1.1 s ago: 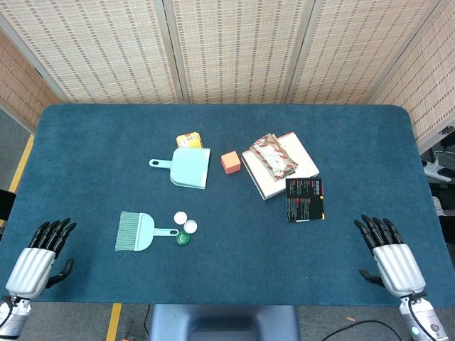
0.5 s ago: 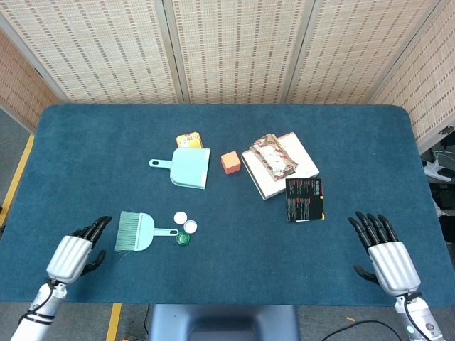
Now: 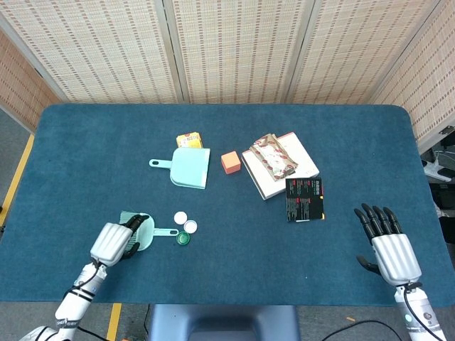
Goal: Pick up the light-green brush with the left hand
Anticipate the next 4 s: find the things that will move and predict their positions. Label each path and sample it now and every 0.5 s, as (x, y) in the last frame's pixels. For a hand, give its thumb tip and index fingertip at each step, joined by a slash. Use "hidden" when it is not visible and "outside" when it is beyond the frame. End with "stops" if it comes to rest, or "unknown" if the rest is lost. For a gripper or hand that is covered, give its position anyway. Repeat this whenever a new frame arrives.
light-green brush: (142, 232) (142, 232) (141, 232) (147, 230) (162, 224) (174, 226) (203, 234) (221, 238) (165, 222)
white bottle cap: (181, 217) (181, 217) (181, 217) (181, 217) (181, 217) hidden (215, 220) (226, 221) (228, 223)
white bottle cap: (191, 227) (191, 227) (191, 227) (191, 227) (191, 227) (191, 227) hidden hidden (223, 237)
green bottle cap: (183, 239) (183, 239) (183, 239) (183, 239) (183, 239) (183, 239) hidden hidden (218, 251)
left robot hand: (138, 244)/(148, 217) (152, 243)/(160, 222) (156, 241)/(164, 223) (160, 236)/(165, 218) (169, 229)/(172, 212) (180, 228)/(183, 211) (209, 238)/(213, 221) (227, 243)/(231, 229) (172, 231)/(178, 217)
right robot hand: (358, 257)/(355, 210) (360, 257)/(359, 209) (365, 258)/(364, 208) (366, 257)/(366, 209) (366, 257)/(366, 209) (368, 257)/(369, 208) (371, 258)/(374, 208) (374, 258)/(377, 207) (367, 260)/(367, 210)

